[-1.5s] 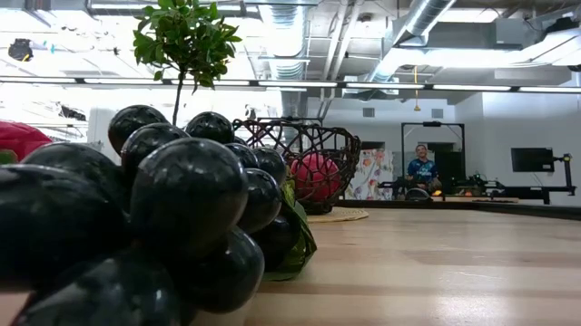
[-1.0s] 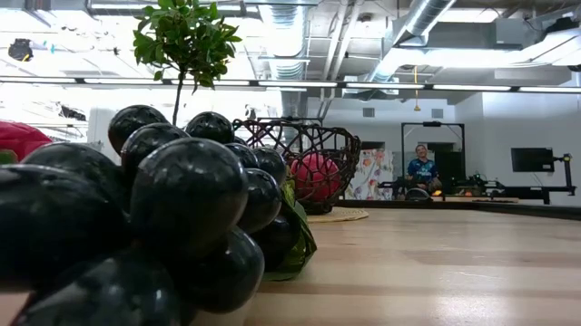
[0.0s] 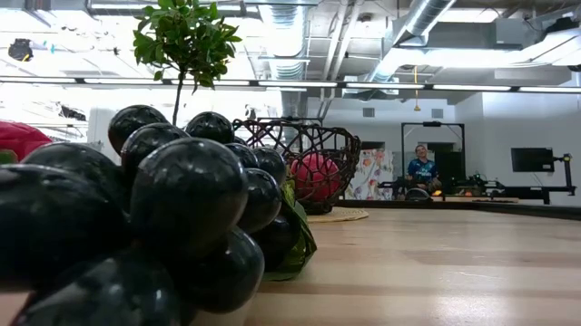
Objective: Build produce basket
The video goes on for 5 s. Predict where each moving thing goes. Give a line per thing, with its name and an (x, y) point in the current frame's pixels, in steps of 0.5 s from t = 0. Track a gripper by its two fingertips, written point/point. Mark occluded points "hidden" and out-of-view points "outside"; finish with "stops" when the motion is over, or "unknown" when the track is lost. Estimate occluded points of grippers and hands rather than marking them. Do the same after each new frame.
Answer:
red apple: hidden hidden hidden hidden hidden hidden hidden hidden hidden (237, 121) (242, 149)
robot's left gripper: outside outside outside outside outside outside outside outside (289, 44)/(307, 13) (222, 115)/(243, 121) (224, 121)/(243, 123)

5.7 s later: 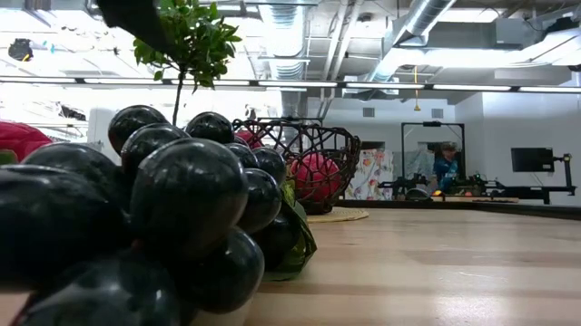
red bell pepper: (9, 161) (9, 161) (9, 161) (21, 163) (34, 165) (69, 169) (118, 175) (127, 177) (127, 177) (129, 177) (138, 173)
robot's left gripper: (178, 58)/(175, 11) outside outside outside outside (64, 154)/(22, 160) (130, 143)/(90, 165) (176, 123)/(100, 133) (206, 146)/(127, 147) (187, 195)/(100, 206) (175, 197)/(123, 206)
robot's right gripper: outside outside outside/(139, 28) outside/(129, 59) outside/(138, 37) outside outside outside outside outside outside/(329, 1)

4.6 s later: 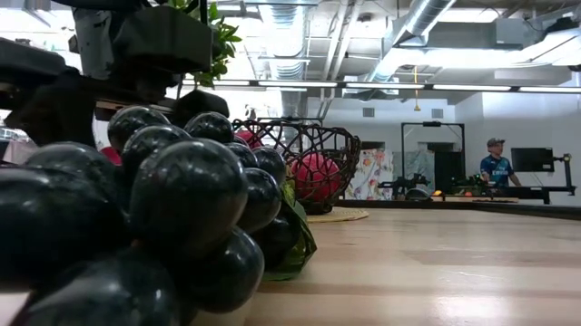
red bell pepper: (129, 177) (141, 172) hidden hidden (285, 28) (288, 74) (290, 121) (291, 158) stops
robot's left gripper: (188, 197)/(107, 209) (182, 188)/(135, 197) (270, 52)/(256, 46) outside (287, 48)/(302, 40) (277, 124)/(296, 127) (291, 79)/(302, 64) outside outside outside outside
robot's right gripper: outside/(323, 1) outside outside outside outside stops

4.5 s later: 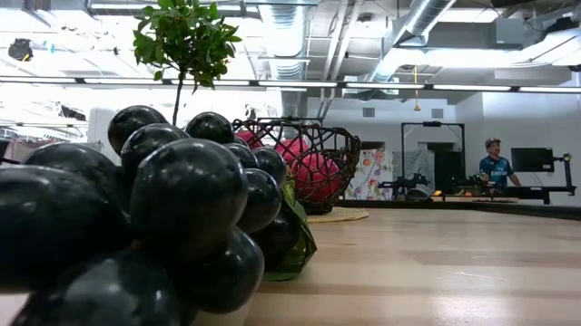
red apple: hidden hidden hidden hidden hidden hidden (117, 59) (196, 57) (275, 54) (301, 104) (305, 133)
robot's left gripper: outside outside outside outside outside outside (167, 76)/(189, 75) (247, 47)/(272, 53) (271, 52)/(297, 46) (305, 98)/(330, 92) (309, 111)/(338, 108)

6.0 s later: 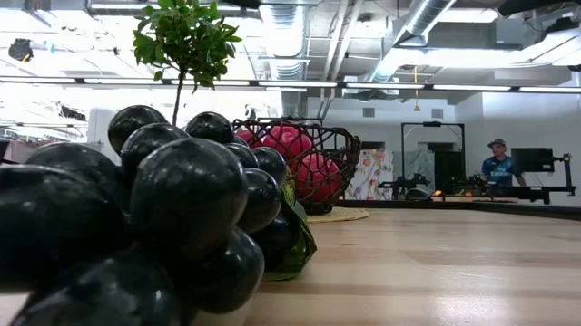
bunch of black grapes: (145, 225) (129, 236) (113, 233) (104, 211) (140, 81) hidden hidden hidden hidden (237, 70) (267, 112)
robot's left gripper: (267, 6)/outside (247, 181)/(327, 160) (189, 224)/(249, 262) (183, 215)/(215, 238) (194, 133)/(219, 136) outside outside outside (200, 3)/(216, 9) (261, 82)/(277, 80) (282, 111)/(298, 111)

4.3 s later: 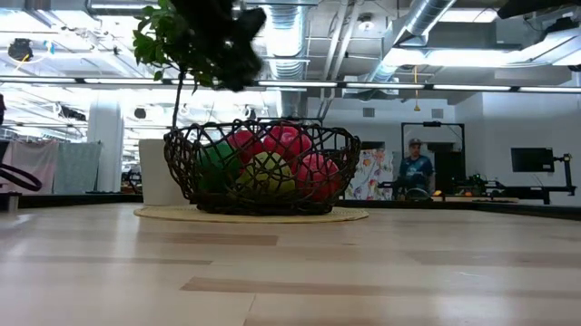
bunch of black grapes: (224, 53) (255, 95) (281, 131) (288, 137) (292, 141) stops
robot's left gripper: (228, 62)/(245, 64) (282, 111)/(298, 110) (280, 106)/(298, 109) (292, 48)/(320, 26) outside outside outside (197, 18)/outside (179, 42)/outside (180, 56)/(158, 10) (179, 82)/(166, 45)
robot's right gripper: outside/(499, 9) outside/(500, 9) outside/(501, 11) outside/(503, 12) outside outside outside (487, 9)/(476, 52) (489, 15)/(464, 58) (490, 2)/(467, 42) (479, 31)/(460, 64)

